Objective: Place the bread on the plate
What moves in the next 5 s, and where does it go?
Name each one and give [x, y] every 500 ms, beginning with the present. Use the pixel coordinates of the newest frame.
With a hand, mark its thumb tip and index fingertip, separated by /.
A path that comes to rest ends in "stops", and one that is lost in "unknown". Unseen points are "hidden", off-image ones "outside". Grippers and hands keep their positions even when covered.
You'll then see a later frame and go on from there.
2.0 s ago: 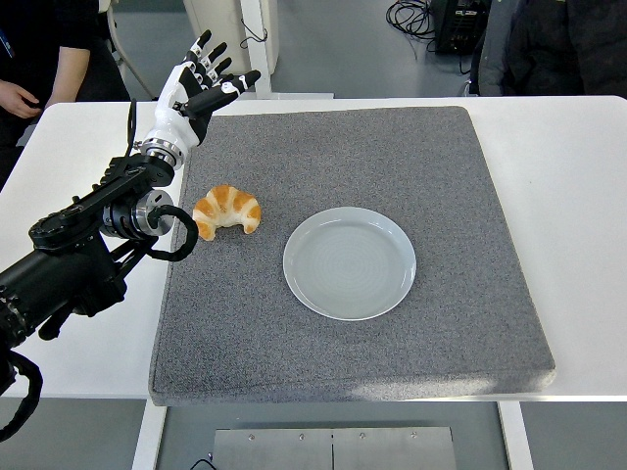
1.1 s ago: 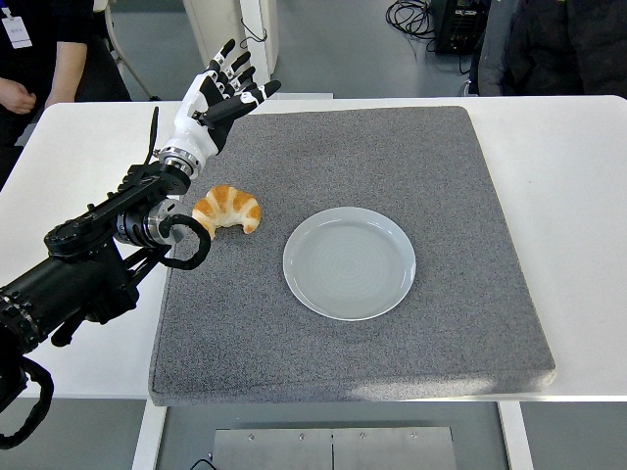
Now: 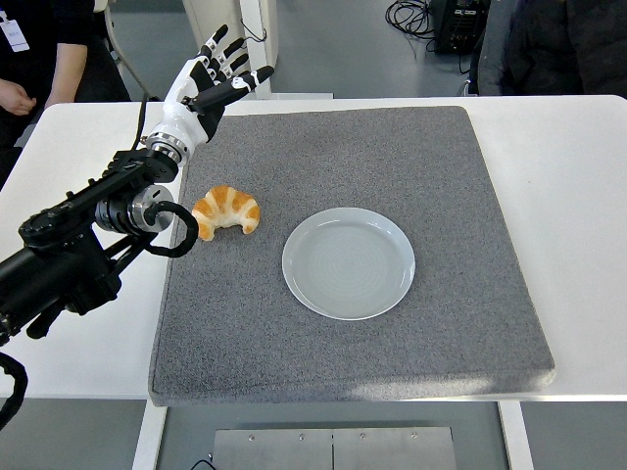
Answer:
black and white robot hand: [272, 70]/[226, 26] [257, 75]/[218, 21] [220, 118]/[204, 35] [198, 176]/[213, 87] [218, 205]/[237, 115] [238, 220]/[256, 135] [238, 233]/[255, 151] [233, 231]/[248, 149] [237, 232]/[250, 152] [242, 232]/[254, 156] [242, 227]/[256, 177]

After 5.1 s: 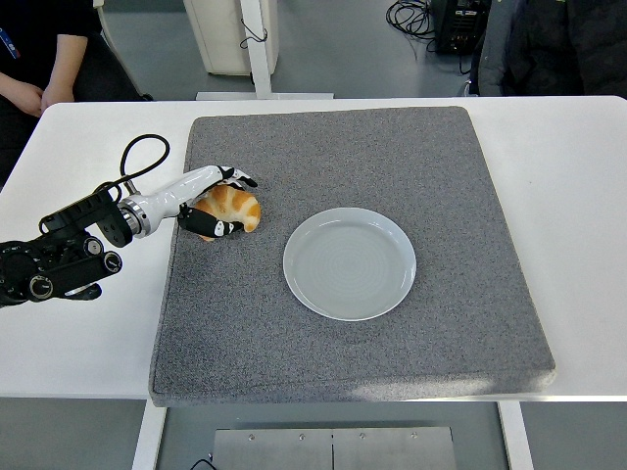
golden croissant: [226, 211] [219, 176] [206, 153] [216, 101] [288, 68] [379, 117] [387, 203] [368, 242] [360, 253] [352, 258] [348, 260]
black and white robot hand: [242, 225]/[256, 185] [234, 190]/[248, 159] [222, 166]/[237, 135] [232, 117]/[249, 84] [302, 87]/[324, 52] [387, 138]/[420, 107] [391, 223]/[429, 199] [375, 260]/[407, 237] [367, 271]/[397, 248] [359, 275]/[387, 252] [355, 278]/[382, 254]

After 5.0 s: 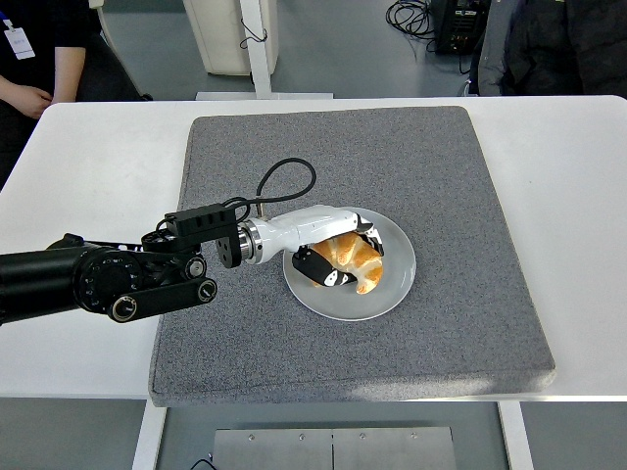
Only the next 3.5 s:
black and white robot hand: [355, 278]/[382, 255] [354, 275]/[387, 241] [349, 275]/[390, 233] [352, 273]/[393, 202] [355, 244]/[387, 156] [344, 136]/[336, 45] [290, 41]/[249, 3] [236, 35]/[182, 0]

